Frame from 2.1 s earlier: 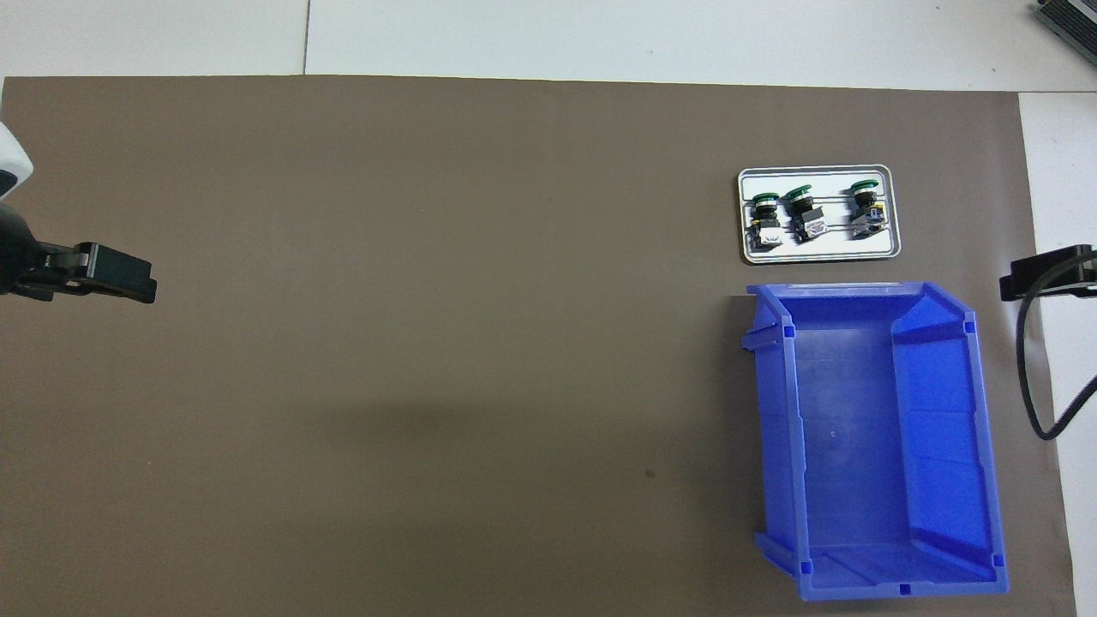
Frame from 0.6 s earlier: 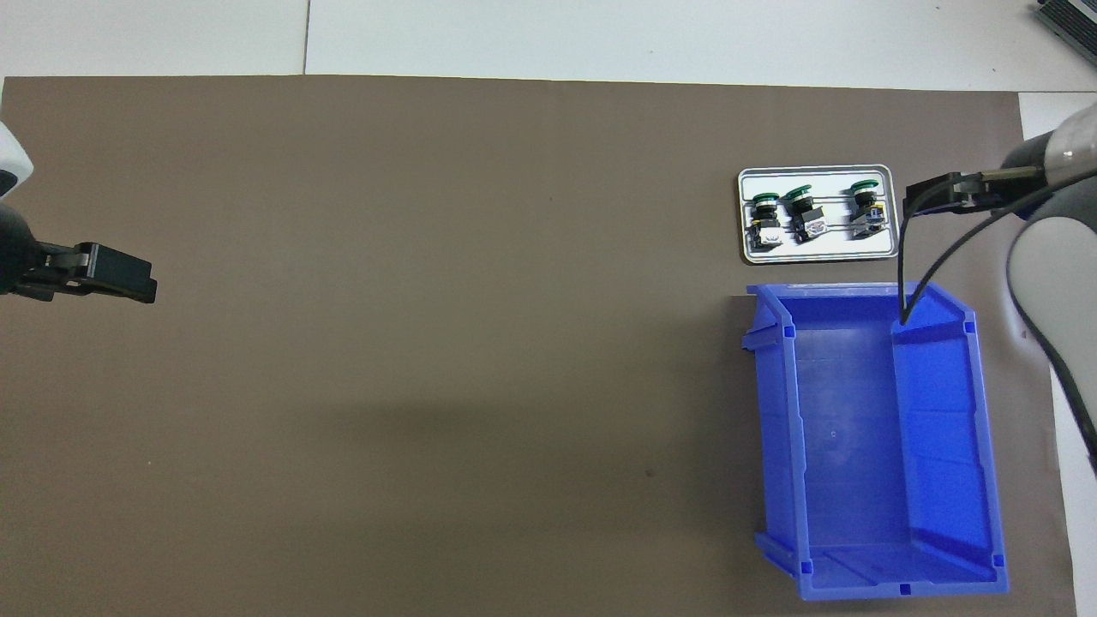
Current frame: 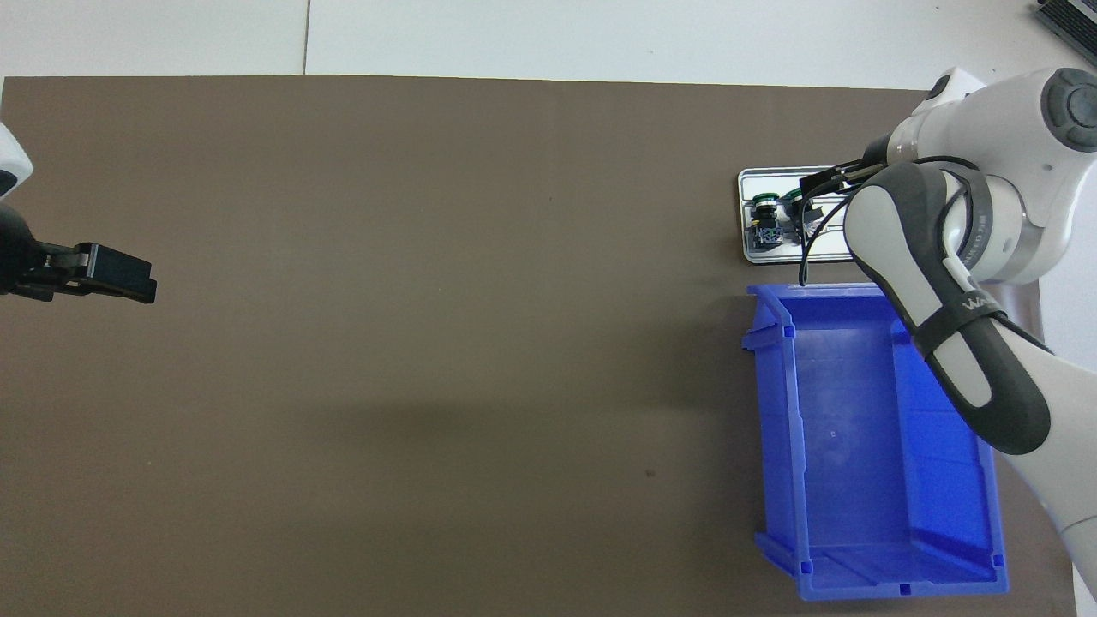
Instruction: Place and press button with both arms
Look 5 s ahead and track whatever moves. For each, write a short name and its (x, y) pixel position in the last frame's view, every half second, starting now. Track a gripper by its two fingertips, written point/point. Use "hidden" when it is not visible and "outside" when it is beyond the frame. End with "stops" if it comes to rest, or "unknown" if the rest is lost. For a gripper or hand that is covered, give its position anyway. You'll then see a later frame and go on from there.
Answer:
green push button: (806, 212) (806, 212) (806, 212) (806, 210) (812, 187) hidden hidden hidden hidden (526, 315) hidden
robot's right gripper: (864, 175)/(805, 190) (846, 189)/(796, 211) (839, 201)/(794, 220) (831, 211)/(790, 229) (823, 204)/(800, 210) (833, 169)/(804, 169) (718, 189)/(694, 171) (608, 232)/(599, 203) (525, 300)/(524, 273) (518, 327)/(518, 301) (521, 340)/(519, 304)

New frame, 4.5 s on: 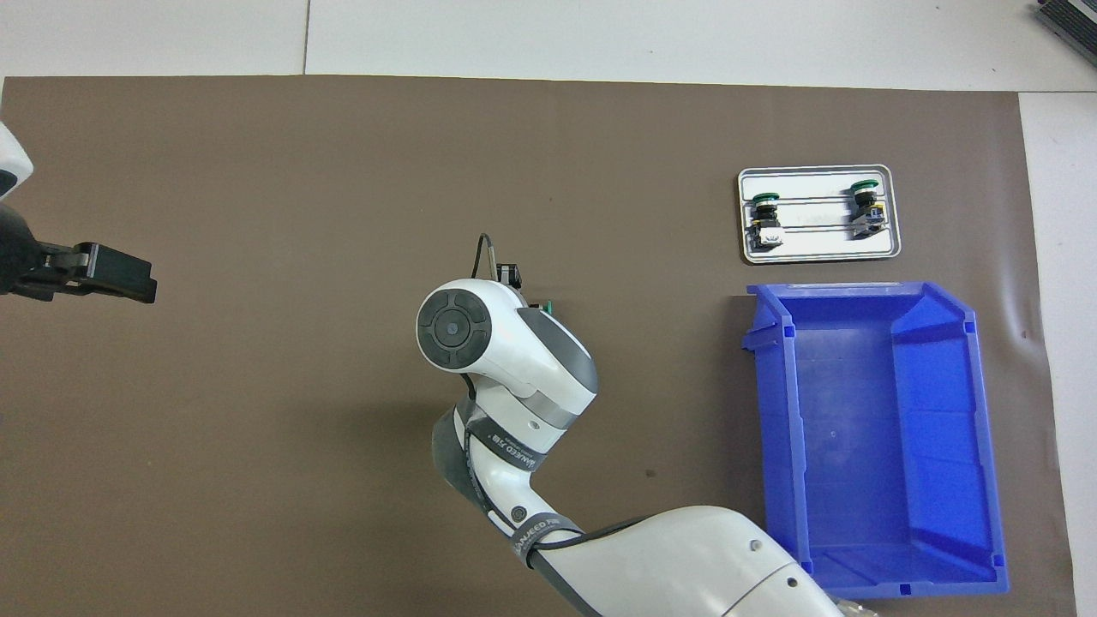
robot's left gripper: (145, 290)/(48, 289) (145, 290)/(48, 289) (147, 284)/(51, 282) (178, 278)/(88, 252) (274, 283)/(220, 216) (392, 297)/(362, 229) (474, 300)/(450, 234) (512, 305)/(488, 244) (541, 317)/(519, 262) (553, 330)/(533, 277) (552, 327)/(532, 279)
robot's right gripper: (517, 326)/(518, 301) (521, 339)/(519, 305) (538, 312)/(527, 247) (673, 261)/(635, 199) (858, 211)/(789, 173) (1016, 224)/(925, 201) outside/(1020, 278) outside/(1000, 291) outside/(999, 293) (1089, 300)/(990, 294) (1077, 303)/(980, 295)

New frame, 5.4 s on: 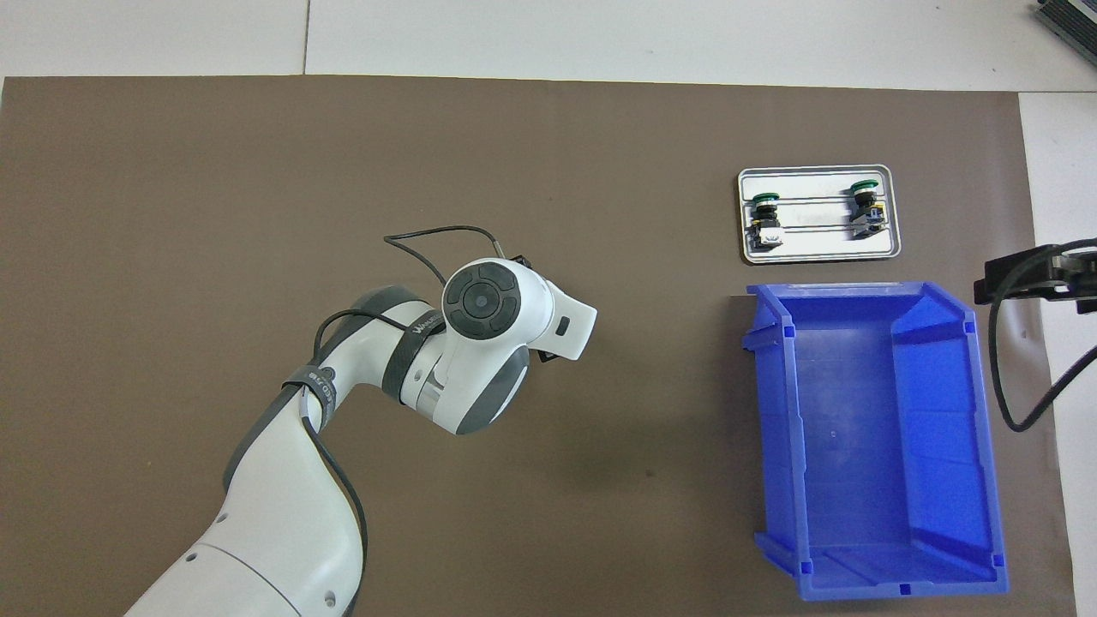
green push button: hidden hidden hidden hidden hidden hidden hidden (363, 298) (365, 327) (367, 358) (363, 384)
robot's left gripper: (555, 330)/(537, 287) (559, 324)/(542, 284) (560, 323)/(545, 289) (555, 318)/(544, 295) (521, 290)/(507, 267) (457, 285)/(442, 263) (385, 277)/(372, 256) (375, 300)/(361, 279) (387, 346)/(376, 323) (379, 378)/(369, 353) (376, 386)/(360, 351)

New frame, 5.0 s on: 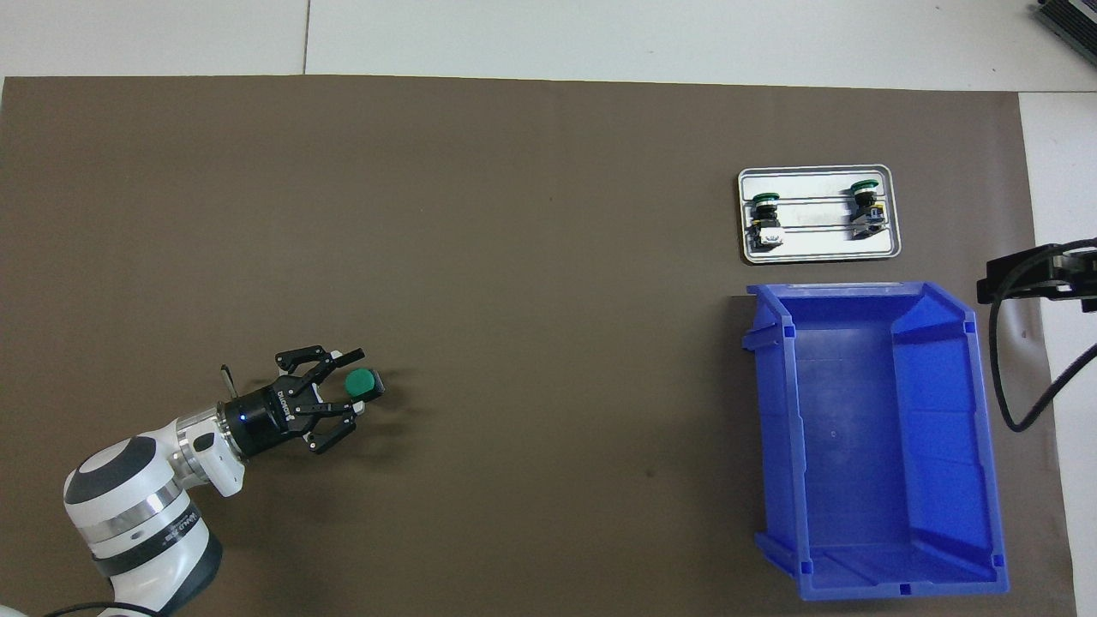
robot's left gripper: (376, 386)/(360, 351) (361, 396)/(340, 345) (334, 389)/(318, 341) (306, 382)/(299, 358) (287, 377)/(286, 376) (314, 363)/(313, 363) (345, 363)/(344, 363) (355, 377)/(355, 377) (354, 375)/(354, 374) (355, 374)/(355, 374) (315, 347)/(314, 347)

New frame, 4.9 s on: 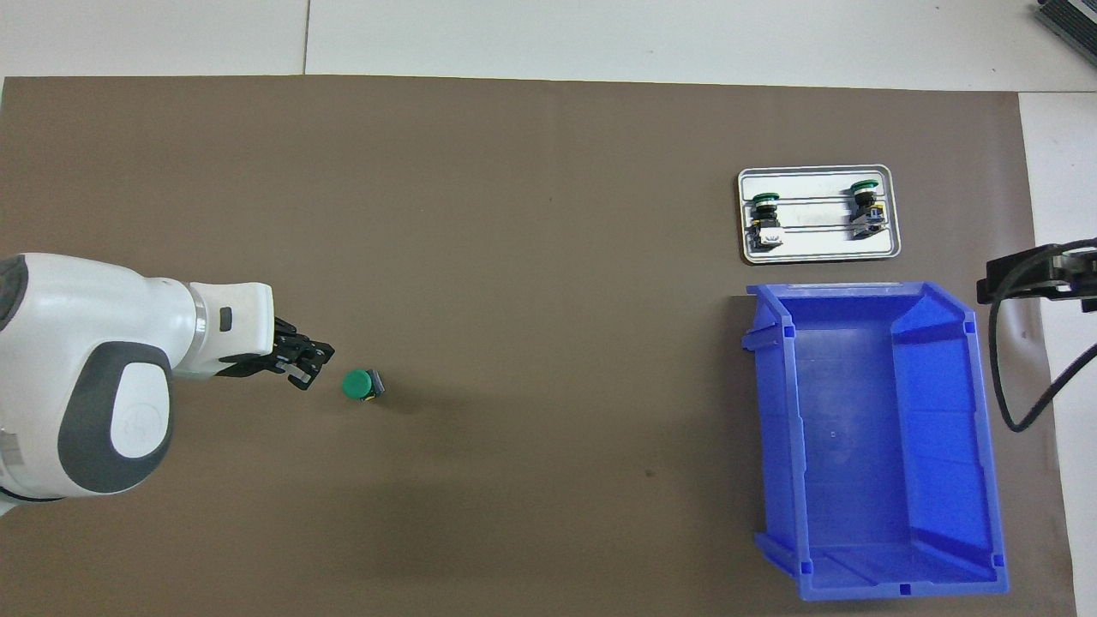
robot's left gripper: (330, 352)/(329, 351) (226, 311)/(226, 311) (146, 289)/(110, 280) (118, 291)/(18, 275) (128, 303)/(29, 293) (150, 315)/(55, 306) (140, 311)/(42, 302) (131, 310)/(32, 301) stops
robot's right gripper: (1085, 301)/(986, 293) (1085, 301)/(986, 293) (1082, 300)/(984, 293) (931, 282)/(836, 281) (630, 340)/(547, 330) (461, 370)/(390, 358) (386, 366)/(317, 362) (383, 381)/(315, 384) (390, 380)/(326, 387) (375, 379)/(350, 382) (391, 337)/(366, 340)

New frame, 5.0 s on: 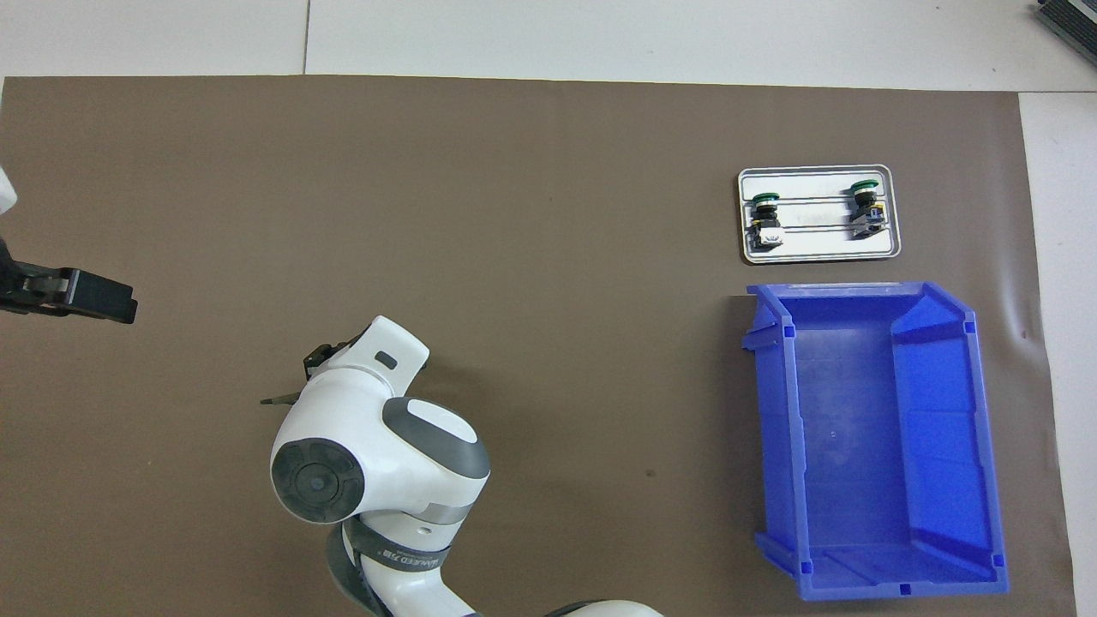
green push button: hidden hidden (797, 202) (877, 265) (871, 316) (858, 335) (855, 346) stops
robot's right gripper: (392, 336)/(366, 339) (538, 210)/(508, 212) (755, 196)/(724, 200) (910, 265)/(882, 270) (875, 318)/(849, 321) (852, 346)/(828, 348) (882, 339)/(818, 343) (943, 313)/(867, 309) (1065, 297)/(969, 288) outside/(1048, 277) outside/(1045, 277)

